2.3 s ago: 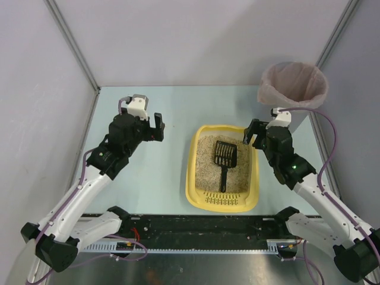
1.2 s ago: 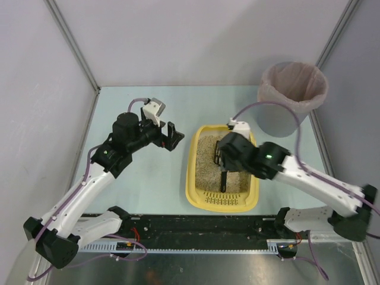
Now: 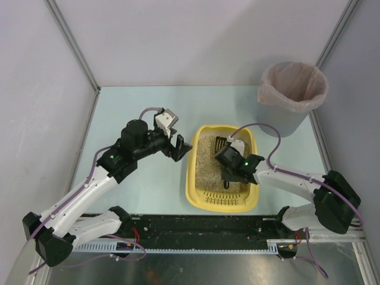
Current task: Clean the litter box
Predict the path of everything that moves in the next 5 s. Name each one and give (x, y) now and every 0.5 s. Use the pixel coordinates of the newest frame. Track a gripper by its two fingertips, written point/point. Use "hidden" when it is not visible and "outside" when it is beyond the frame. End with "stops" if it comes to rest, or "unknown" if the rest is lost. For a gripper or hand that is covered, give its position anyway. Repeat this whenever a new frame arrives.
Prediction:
black slotted litter scoop: (224, 158) (227, 161) (230, 164) (232, 167) (232, 165) (232, 164) (232, 163) (232, 167) (233, 169) (234, 169) (238, 166)
robot's left gripper: (178, 132)/(192, 146) (198, 146)/(208, 165) (215, 151)/(223, 172) (219, 155)/(226, 175) (223, 164)/(227, 175) (231, 172)/(231, 172) (226, 170)/(226, 170) (229, 177)/(229, 177) (228, 178)/(228, 178) (228, 177)/(228, 177) (225, 167)/(231, 180)
robot's right gripper: (224, 176)/(228, 176) (229, 169)/(233, 169) (233, 182)/(237, 181) (236, 183)/(240, 182) (237, 182)/(241, 181) (241, 177)/(245, 176) (246, 164)/(261, 160) (237, 163)/(250, 159) (234, 172)/(246, 168) (238, 172)/(241, 171) (244, 169)/(248, 168)

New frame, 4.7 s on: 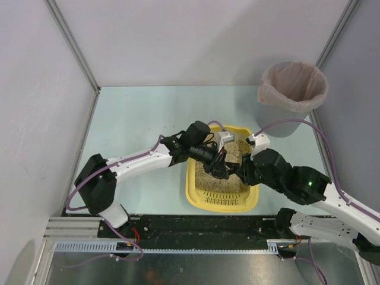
black slotted litter scoop: (234, 169) (239, 165) (237, 166) (237, 163) (237, 162) (236, 161) stops
robot's left gripper: (228, 176)/(229, 178) (223, 158)/(228, 174) (187, 124)/(202, 137) (181, 123)/(197, 135) stops
robot's right gripper: (238, 172)/(242, 170) (245, 168)/(249, 167) (243, 167)/(247, 167) (242, 162)/(245, 162) (239, 161)/(243, 161) (237, 165)/(241, 165) (237, 171)/(241, 171) (230, 167)/(243, 168) (229, 162)/(243, 163) (228, 169)/(239, 169) (229, 171)/(238, 171)

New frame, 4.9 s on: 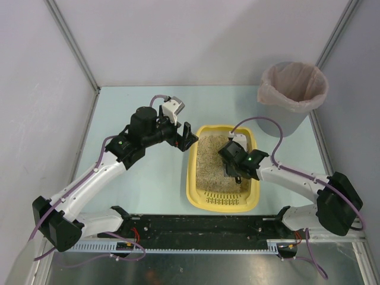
black slotted litter scoop: (234, 162) (232, 162) (230, 161) (229, 160) (227, 159) (232, 156) (231, 158) (228, 160) (224, 162) (228, 160) (225, 157)
small beige litter clump: hidden hidden hidden hidden hidden (230, 150) (226, 152) (223, 154) (220, 157) hidden hidden

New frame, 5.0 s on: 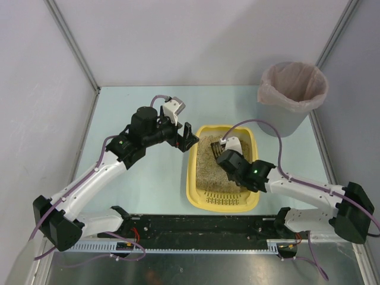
black slotted litter scoop: (225, 157) (232, 154) (241, 135) (255, 110) (278, 77) (295, 71) (302, 76) (302, 84) (304, 89) (306, 82) (270, 71)
small beige litter clump: hidden hidden hidden (256, 105) (278, 75) hidden hidden hidden hidden hidden hidden
robot's left gripper: (183, 126)/(199, 139) (181, 125)/(198, 137) (175, 123)/(193, 133) (175, 123)/(193, 133) (176, 123)/(194, 134) (177, 124)/(195, 135) (179, 125)/(196, 135) (178, 125)/(196, 135) (178, 124)/(195, 135) (178, 125)/(195, 135) (171, 124)/(189, 135)
robot's right gripper: (230, 170)/(234, 168) (237, 166)/(241, 165) (245, 146)/(249, 146) (258, 123)/(262, 123) (275, 91)/(279, 92) (291, 82)/(292, 85) (296, 89)/(294, 92) (302, 83)/(299, 86) (301, 95)/(299, 98) (302, 88)/(301, 91) (264, 89)/(266, 90)

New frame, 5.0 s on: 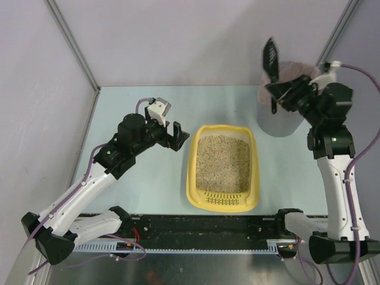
black slotted litter scoop: (271, 68) (233, 140) (220, 171) (221, 189) (222, 185) (224, 181) (224, 174) (222, 171) (222, 167) (223, 165) (223, 164)
robot's left gripper: (171, 124)/(189, 134) (175, 133)/(192, 143) (179, 135)/(196, 148) (182, 139)/(199, 153) (179, 137)/(196, 152) (177, 135)/(194, 150) (177, 135)/(194, 150) (177, 135)/(194, 150) (177, 136)/(194, 151) (178, 137)/(195, 152) (179, 138)/(196, 153)
robot's right gripper: (268, 86)/(270, 87) (238, 150)/(242, 150) (227, 179)/(231, 178) (229, 196)/(233, 195) (230, 190)/(234, 189) (231, 184)/(235, 182) (231, 178)/(235, 177) (228, 175)/(231, 174) (226, 174)/(229, 173) (225, 172)/(228, 172) (224, 170)/(227, 169)

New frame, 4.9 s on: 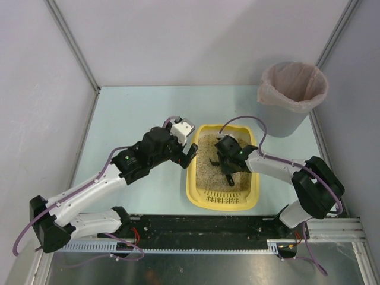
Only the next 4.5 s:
black slotted litter scoop: (223, 164) (223, 162) (224, 160) (224, 158) (227, 156) stops

